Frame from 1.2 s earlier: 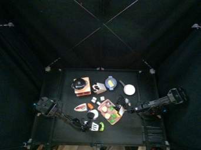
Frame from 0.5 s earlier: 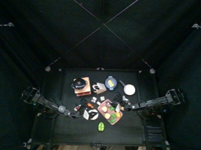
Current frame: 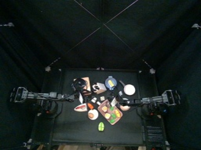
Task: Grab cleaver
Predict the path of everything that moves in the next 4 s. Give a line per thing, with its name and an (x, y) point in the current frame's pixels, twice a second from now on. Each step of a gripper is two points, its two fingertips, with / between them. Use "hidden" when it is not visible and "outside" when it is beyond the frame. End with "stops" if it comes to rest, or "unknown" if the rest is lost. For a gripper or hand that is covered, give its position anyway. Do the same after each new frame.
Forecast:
robot's left gripper: (91, 91)/(93, 96) (90, 79)/(93, 85) (94, 78)/(96, 84) (92, 79)/(95, 85) (92, 79)/(95, 85) (93, 79)/(96, 85) (94, 81)/(96, 84) (94, 81)/(96, 85) (92, 80)/(93, 84)
robot's right gripper: (105, 98)/(109, 94) (105, 94)/(108, 90) (105, 94)/(108, 91) stops

